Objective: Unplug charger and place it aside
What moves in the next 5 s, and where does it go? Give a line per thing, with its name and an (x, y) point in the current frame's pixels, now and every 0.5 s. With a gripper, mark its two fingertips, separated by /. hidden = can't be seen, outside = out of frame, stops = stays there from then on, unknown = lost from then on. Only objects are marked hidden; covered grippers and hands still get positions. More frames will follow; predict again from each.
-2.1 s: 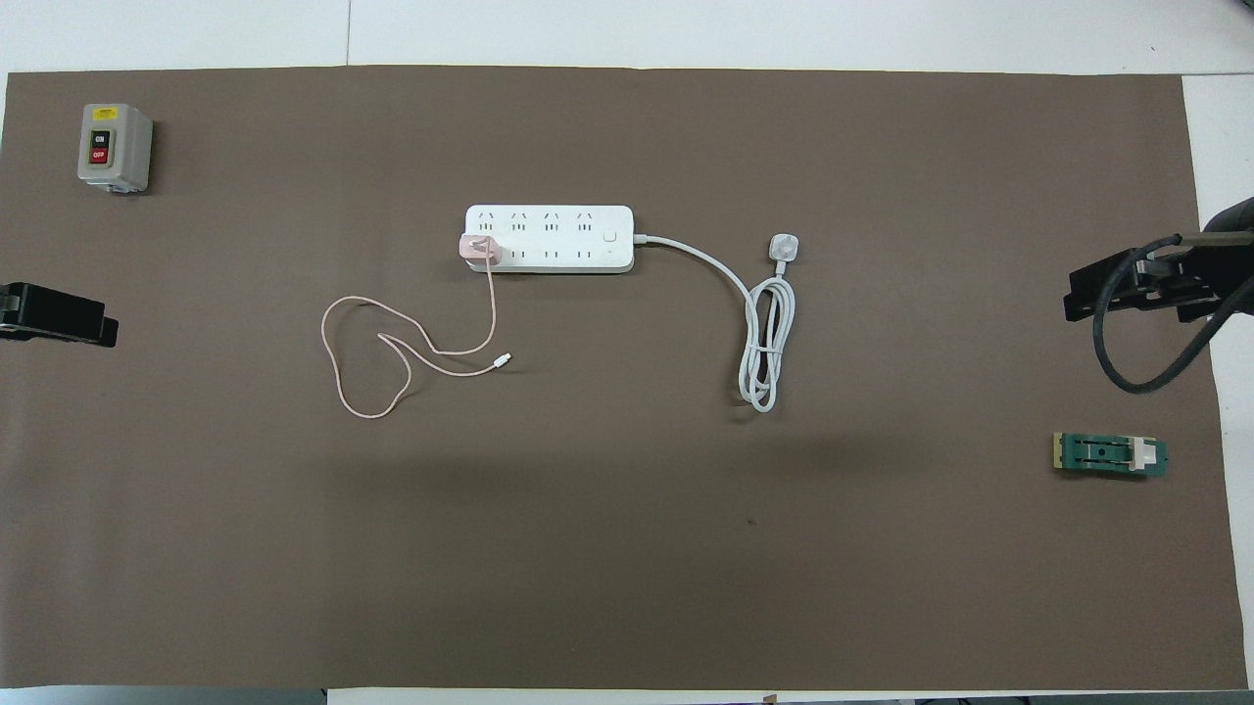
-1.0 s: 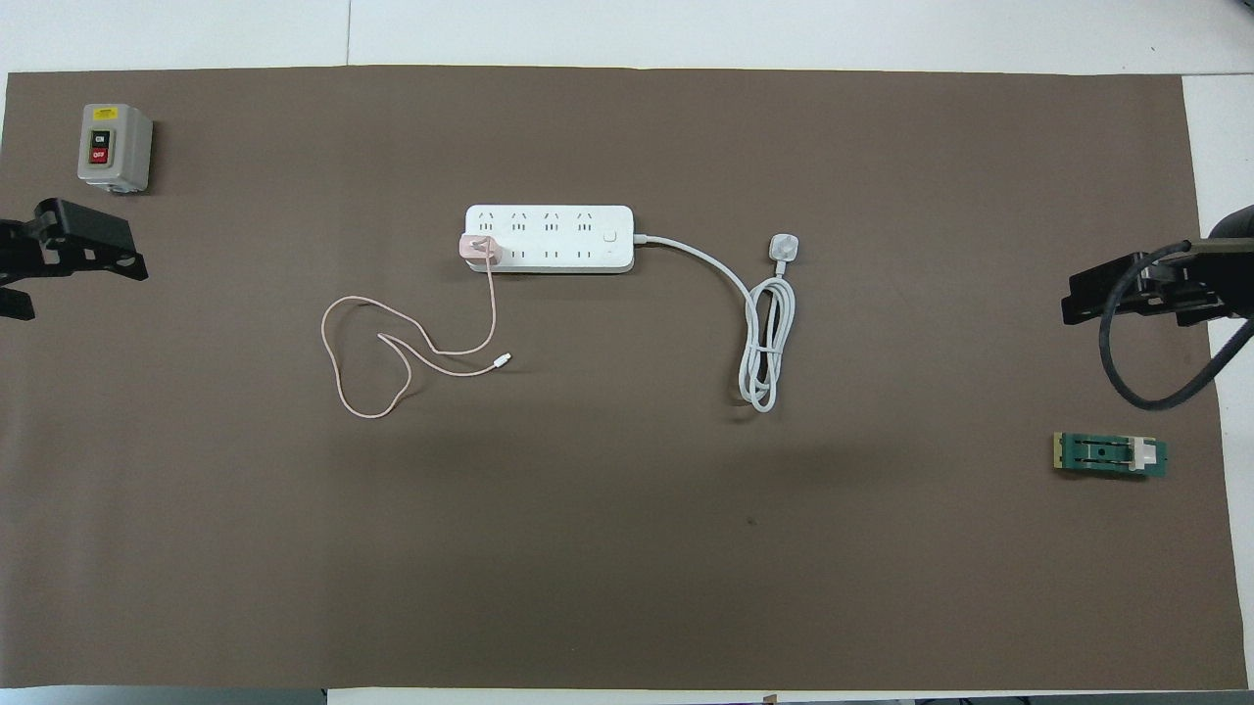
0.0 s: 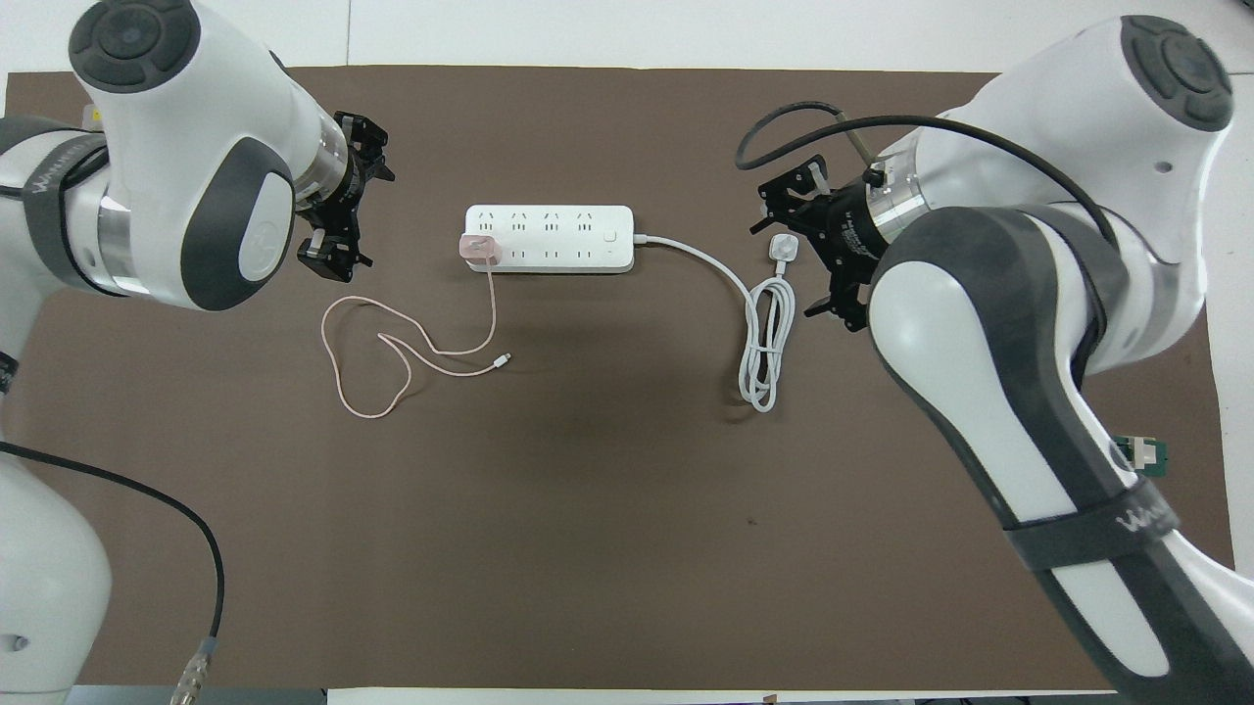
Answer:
robot's left gripper: (379, 178)/(358, 256) (438, 205)/(430, 275) (473, 220)/(469, 289) (474, 225)/(469, 293) (474, 225)/(470, 291) (475, 224)/(471, 287) (478, 240)/(476, 271) (478, 250)/(477, 251) stops
robot's right gripper: (818, 306)/(766, 232) (722, 263)/(685, 191) (639, 266)/(616, 195) (608, 264)/(595, 196) (606, 255)/(597, 187) (609, 250)/(601, 182) (612, 279)/(595, 212) (609, 296)/(597, 230) (620, 283)/(610, 217) (625, 268)/(616, 203) (623, 268)/(614, 208)

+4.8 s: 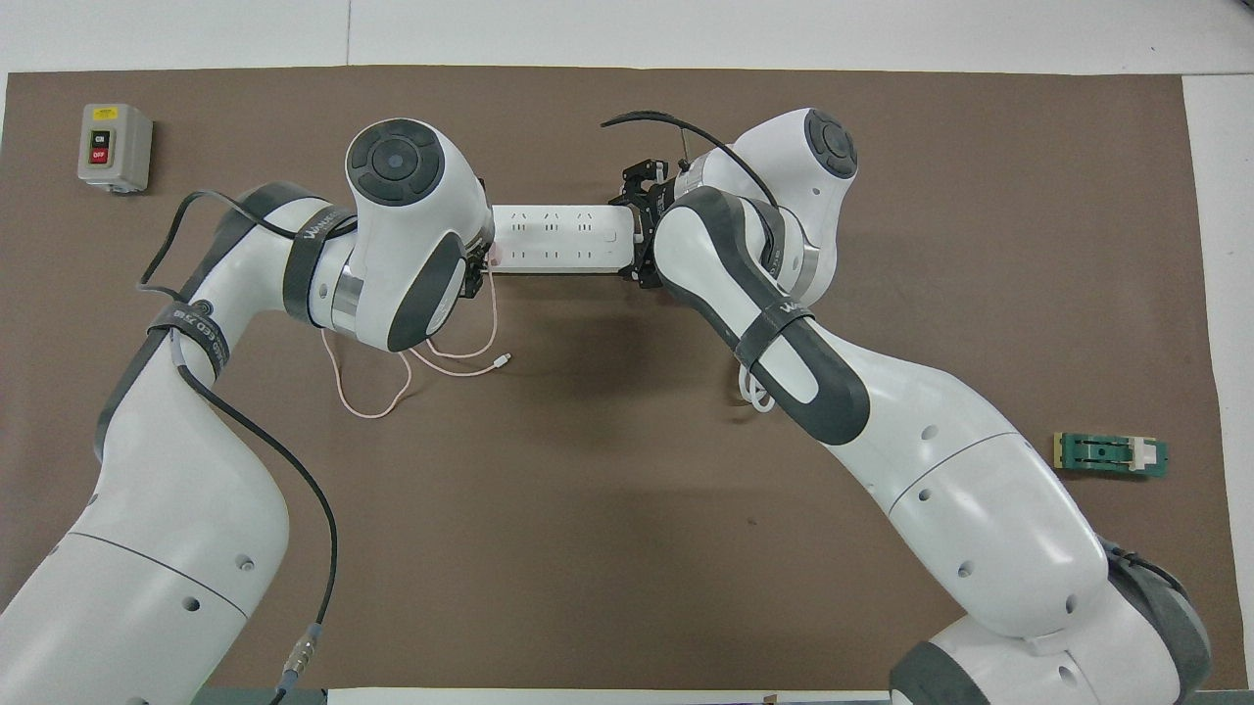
pink charger with cable: (476, 247) (476, 247) (474, 247) (468, 252) (429, 284) (363, 338) (248, 398) (243, 443) stops
robot's left gripper: (478, 250)/(478, 251) (478, 250)/(478, 251) (478, 250)/(478, 251) (462, 243)/(462, 244) (465, 283)/(464, 283) (343, 352)/(342, 352) (238, 376)/(211, 385) (187, 340)/(101, 374) (3, 325)/outside outside (44, 318)/outside
robot's right gripper: (623, 269)/(614, 207) (623, 268)/(614, 208) (623, 268)/(614, 208) (623, 268)/(614, 208) (621, 267)/(609, 202) (669, 253)/(651, 183) (840, 244)/(795, 170) (1098, 260)/(1008, 203) (1228, 248)/(1113, 239) (1227, 326)/(1109, 327) (1234, 314)/(1115, 327)

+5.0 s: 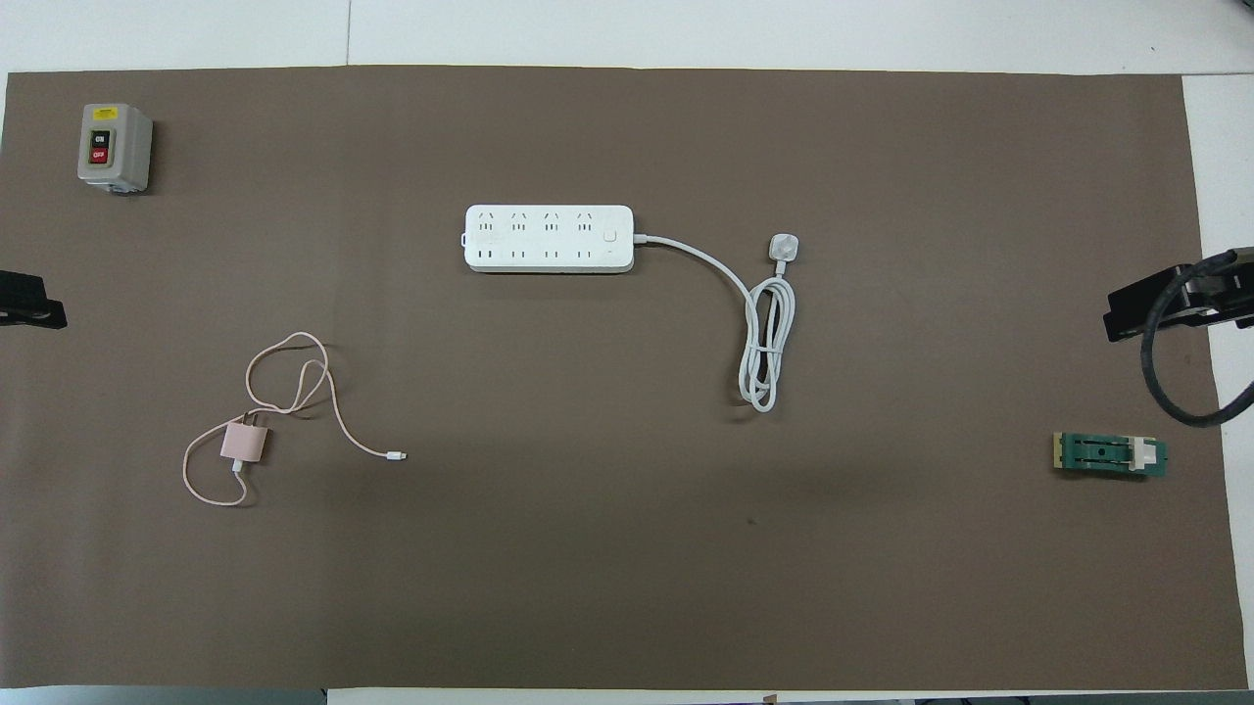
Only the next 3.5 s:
robot's left gripper: (47, 315)/outside (11, 318)/outside (41, 317)/outside (86, 307)/outside (89, 324)/outside (98, 326)/outside (101, 331)/outside (108, 333)/outside

